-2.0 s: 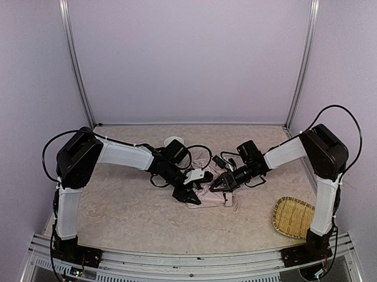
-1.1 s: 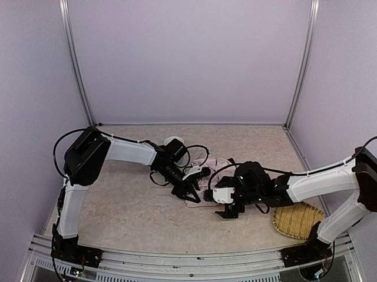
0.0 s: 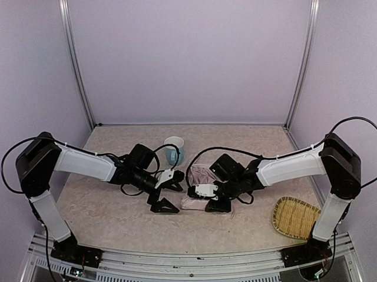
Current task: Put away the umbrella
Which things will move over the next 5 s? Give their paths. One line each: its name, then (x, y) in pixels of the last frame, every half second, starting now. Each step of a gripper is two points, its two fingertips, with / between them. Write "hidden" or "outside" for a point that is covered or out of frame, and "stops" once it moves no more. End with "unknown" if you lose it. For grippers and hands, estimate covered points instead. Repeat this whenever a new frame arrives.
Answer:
pink and black folding umbrella: (206, 189) (205, 193) (205, 193) (208, 190) (209, 190) (210, 188) (205, 187) (208, 169) (216, 155) (215, 155) (220, 141)
robot's left gripper: (182, 191)/(178, 211) (186, 191)/(185, 217) (193, 198)/(192, 209) (193, 202)/(193, 209) (196, 202)/(196, 207) (196, 203)/(195, 208) (187, 194)/(187, 208) (178, 172)/(182, 190) (177, 167)/(181, 185) (190, 173)/(191, 184) (200, 173)/(202, 184)
robot's right gripper: (208, 210)/(208, 204) (205, 213)/(205, 211) (205, 210)/(204, 209) (210, 199)/(212, 194) (214, 211)/(217, 189) (212, 206)/(213, 192) (209, 200)/(210, 192) (221, 169)/(223, 162) (228, 157)/(230, 150) (226, 160)/(228, 153) (236, 143)/(239, 137)

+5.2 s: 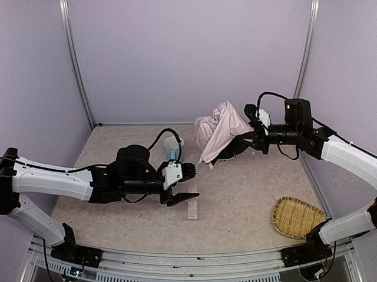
pink and black folding umbrella: (223, 133) (221, 105) (220, 101) (220, 102) (219, 105) (207, 140) (207, 176) (208, 195) (208, 206) (204, 212) (198, 213)
robot's left gripper: (194, 171)/(198, 194) (157, 126)/(165, 163) (193, 150)/(191, 175) (215, 161)/(212, 183) (194, 169)/(194, 170) (197, 153)/(197, 153) (207, 172)/(207, 172) (205, 180)/(205, 180) (202, 148)/(207, 157) (185, 117)/(198, 130) (181, 180)/(185, 210)
robot's right gripper: (236, 137)/(239, 130) (244, 105)/(243, 95) (245, 102)/(243, 91) (243, 103)/(241, 92) (239, 107)/(239, 97) (221, 149)/(220, 138) (217, 204)/(216, 194) (219, 224)/(217, 216) (217, 228)/(216, 220) (219, 225)/(218, 218) (210, 222)/(209, 219)

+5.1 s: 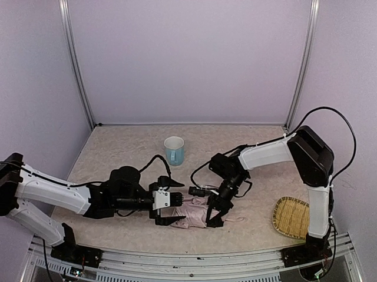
pink and black folding umbrella: (197, 213) (196, 211) (195, 210) (195, 210) (198, 204) (204, 204) (208, 201) (209, 200) (204, 202) (196, 206) (192, 207)
robot's left gripper: (183, 185)/(185, 216) (190, 189)/(187, 214) (189, 198)/(184, 226) (191, 199)/(188, 219) (192, 203)/(191, 213) (197, 205)/(196, 212) (198, 206)/(197, 212) (197, 205)/(196, 214) (178, 193)/(180, 216) (156, 173)/(168, 194) (174, 187)/(179, 211)
robot's right gripper: (208, 223)/(207, 220) (205, 219)/(205, 218) (203, 216)/(204, 215) (203, 215)/(203, 214) (206, 210)/(208, 201) (216, 215)/(218, 188) (214, 221)/(212, 196) (209, 210)/(209, 203) (208, 212)/(208, 205) (204, 213)/(203, 208) (200, 216)/(199, 213)

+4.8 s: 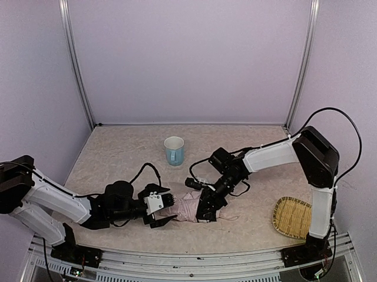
pink and black folding umbrella: (192, 207) (192, 207) (192, 209) (194, 211) (195, 210) (196, 211) (196, 211) (199, 209) (202, 203) stops
robot's left gripper: (169, 189)/(176, 214) (169, 185)/(175, 210) (181, 186)/(183, 214) (187, 200)/(185, 218) (188, 203)/(186, 215) (189, 205)/(187, 217) (189, 205)/(187, 217) (192, 206)/(189, 218) (197, 201)/(195, 212) (195, 200)/(195, 209) (193, 202)/(194, 208)
robot's right gripper: (199, 215)/(199, 212) (200, 214)/(199, 211) (201, 213)/(201, 211) (200, 212)/(200, 211) (210, 198)/(214, 194) (208, 180)/(216, 175) (208, 190)/(210, 188) (205, 178)/(205, 177) (203, 171)/(203, 171) (206, 183)/(206, 183) (200, 200)/(200, 200)

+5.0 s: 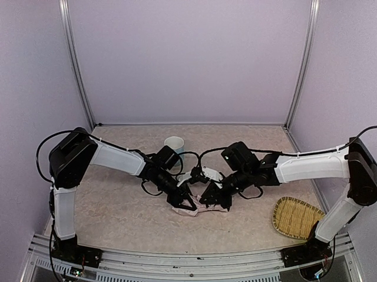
pink and black folding umbrella: (203, 203) (202, 205) (201, 206) (199, 204) (192, 157) (198, 151) (201, 146) (205, 146) (196, 163) (194, 198) (192, 197)
robot's left gripper: (193, 202)/(194, 208) (193, 205)/(194, 209) (191, 201)/(192, 205) (189, 198)/(190, 201) (182, 161)/(186, 166) (190, 151)/(192, 157) (191, 150)/(194, 156) (198, 152)/(199, 157) (182, 162)/(186, 168) (184, 186)/(188, 208) (166, 164)/(176, 187)
robot's right gripper: (200, 202)/(200, 202) (199, 218)/(199, 217) (203, 224)/(203, 220) (210, 217)/(210, 212) (211, 181)/(217, 170) (206, 166)/(209, 160) (208, 158)/(208, 157) (215, 153)/(216, 150) (240, 150)/(249, 143) (236, 162)/(246, 152) (214, 166)/(221, 156)

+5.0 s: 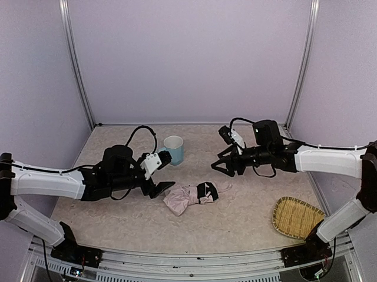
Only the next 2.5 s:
robot's left gripper: (164, 163)/(174, 184) (162, 182)/(171, 197) (179, 174)/(188, 188) (170, 162)/(183, 178) (117, 143)/(140, 148) (81, 157)/(102, 153)
robot's right gripper: (213, 166)/(219, 156) (205, 183)/(211, 177) (204, 213)/(209, 206) (225, 180)/(233, 174) (276, 149)/(291, 150) (285, 151)/(305, 154)

